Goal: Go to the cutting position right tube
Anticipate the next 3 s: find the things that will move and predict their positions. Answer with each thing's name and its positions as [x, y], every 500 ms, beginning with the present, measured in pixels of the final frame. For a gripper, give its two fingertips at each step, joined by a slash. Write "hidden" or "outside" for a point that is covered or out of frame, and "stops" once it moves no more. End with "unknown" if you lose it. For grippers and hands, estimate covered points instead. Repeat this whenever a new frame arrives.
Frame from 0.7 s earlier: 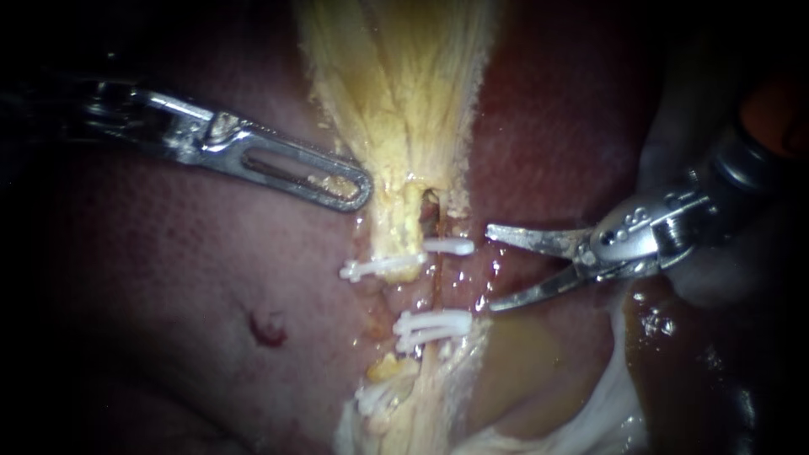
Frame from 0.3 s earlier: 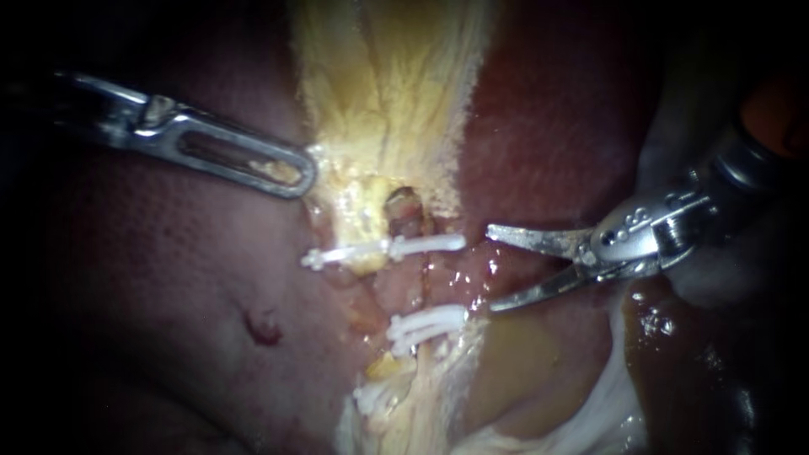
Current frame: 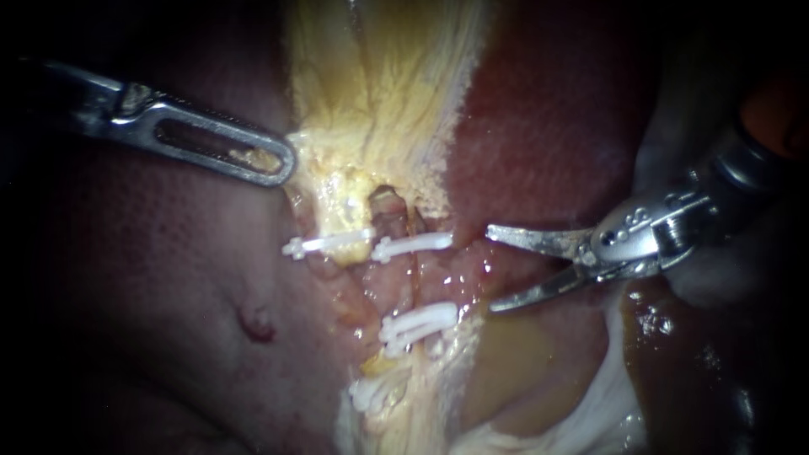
white surgical clip: [413, 245] [413, 245] [413, 245] [411, 246] [403, 249] [401, 250] [399, 258]
pair of white surgical clips: [418, 326] [418, 326] [418, 326] [417, 328] [410, 335] [407, 337] [407, 344]
right gripper: [487, 230]/[490, 307] [444, 245]/[442, 313] [409, 255]/[405, 317] [383, 262]/[385, 321] [358, 276]/[370, 336] [339, 279]/[356, 336] [335, 287]/[360, 346]

